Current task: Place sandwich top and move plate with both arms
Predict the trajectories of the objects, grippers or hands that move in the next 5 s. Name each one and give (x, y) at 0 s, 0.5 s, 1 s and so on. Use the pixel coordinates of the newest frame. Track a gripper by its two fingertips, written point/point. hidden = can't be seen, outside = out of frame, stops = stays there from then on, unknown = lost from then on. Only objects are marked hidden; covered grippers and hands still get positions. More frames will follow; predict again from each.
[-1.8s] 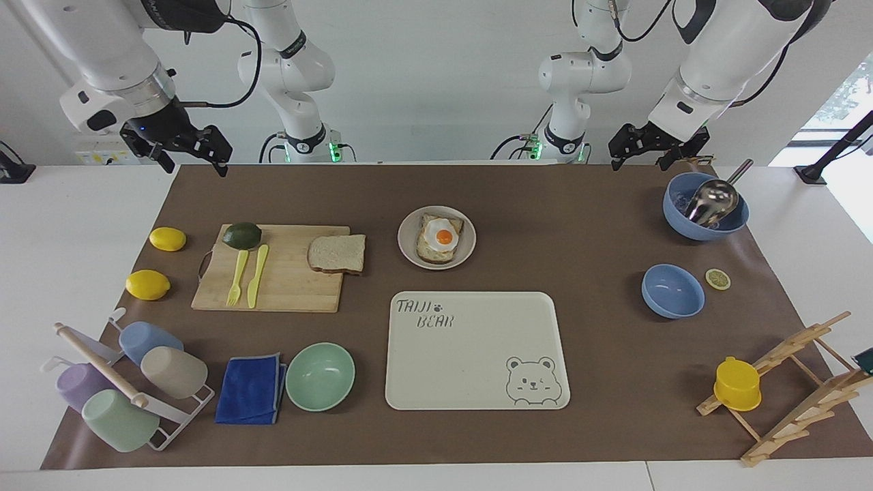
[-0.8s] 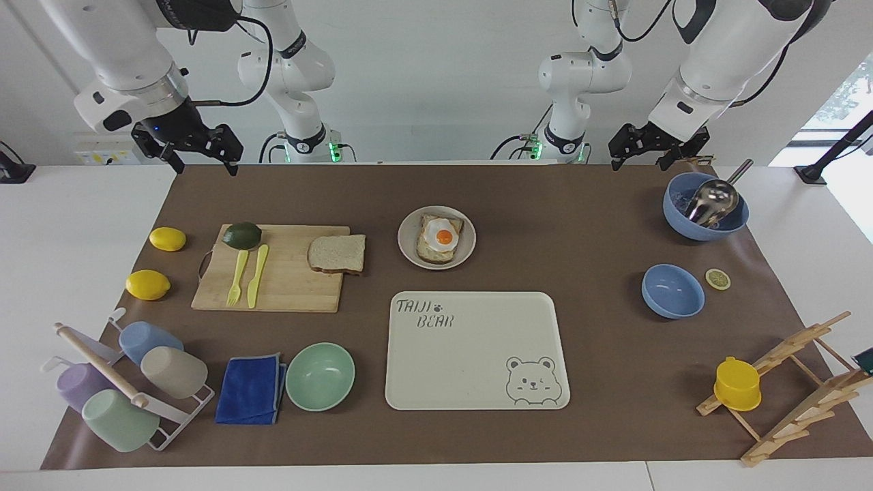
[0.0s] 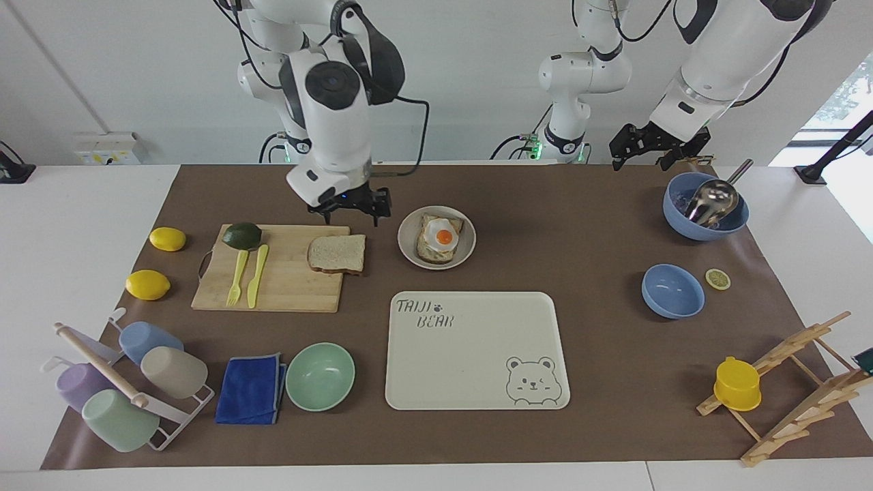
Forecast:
plain bread slice: (337, 254) (337, 254) (337, 254) (337, 254) (337, 254) (337, 254) (335, 254) (333, 256) (396, 238) (434, 229) (431, 234)
robot's right gripper: (328, 219)/(372, 222) (373, 240)/(409, 248) (364, 244)/(399, 252) (351, 242)/(380, 247) (343, 239)/(370, 244) (340, 236)/(367, 241) (339, 234)/(364, 239) (353, 236)/(359, 237) (411, 208)/(415, 208) (443, 204)/(446, 204) (440, 210)/(455, 211)

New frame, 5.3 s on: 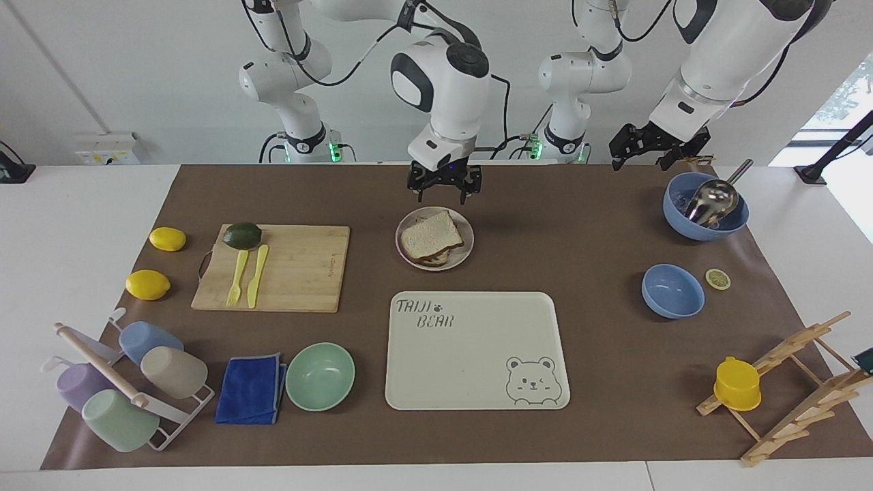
robot's left gripper: (618, 166)/(663, 166) (620, 165)/(664, 164) (595, 179)/(638, 179) (532, 205)/(571, 208) (488, 226)/(523, 227) (482, 231)/(517, 232) (469, 236)/(499, 236) (466, 236)/(490, 237) (463, 237)/(482, 237) (464, 235)/(475, 236) (467, 235)/(469, 235)
robot's right gripper: (421, 200)/(458, 202) (292, 183)/(338, 189) (227, 167)/(273, 174) (185, 171)/(233, 175) (191, 171)/(239, 174) (199, 171)/(247, 174) (195, 171)/(243, 174) (189, 171)/(237, 174) (170, 169)/(218, 174) stops

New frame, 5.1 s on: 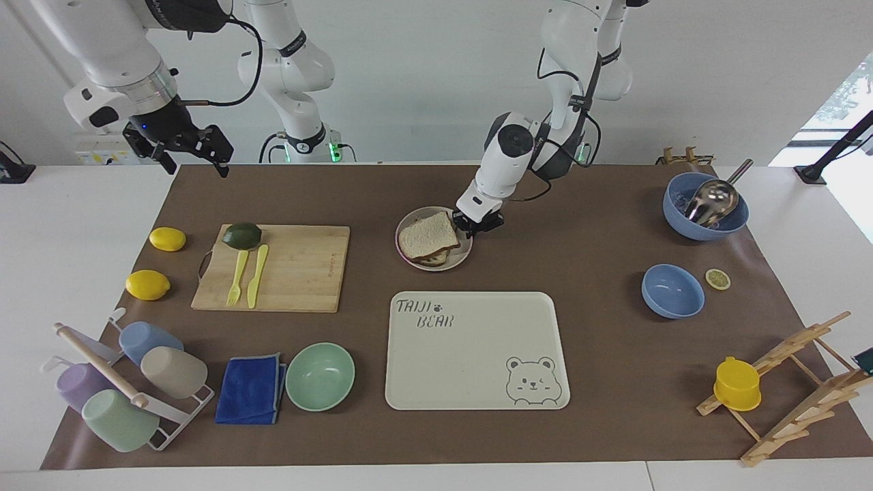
plain bread slice: (428, 236) (427, 240) (430, 248) (443, 278) (461, 319) (474, 339) stops
round beige plate: (434, 239) (434, 242) (438, 247) (450, 275) (466, 317) (477, 336) stops
bread slice with fried egg: (432, 241) (433, 246) (436, 252) (448, 282) (465, 322) (476, 340) stops
robot's left gripper: (467, 235)/(469, 235) (467, 237)/(469, 237) (474, 238)/(475, 238) (490, 262)/(492, 262) (504, 304)/(506, 304) (517, 321)/(518, 321) (515, 323)/(520, 322) (535, 324)/(564, 317) (613, 276)/(649, 267) (642, 195)/(683, 187) (629, 188)/(670, 182)

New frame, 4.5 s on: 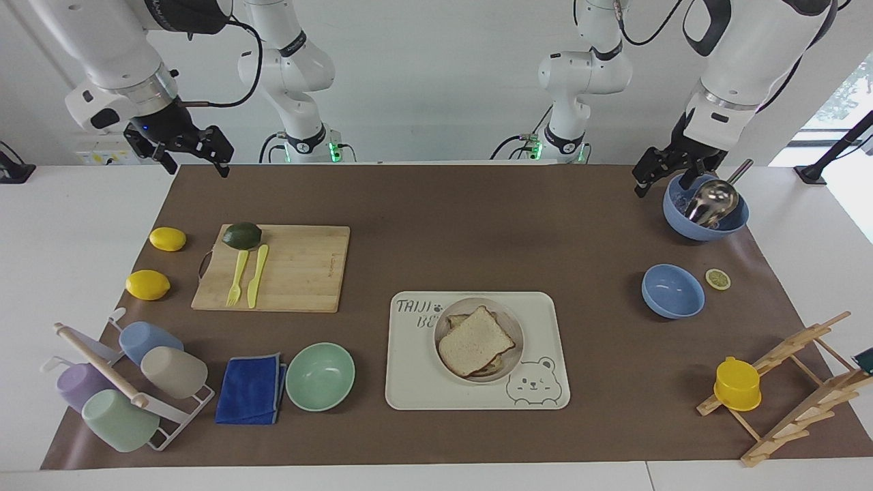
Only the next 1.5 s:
robot's left gripper: (642, 193)/(683, 185) (629, 189)/(671, 182) (639, 176)/(682, 170) (640, 177)/(682, 171)

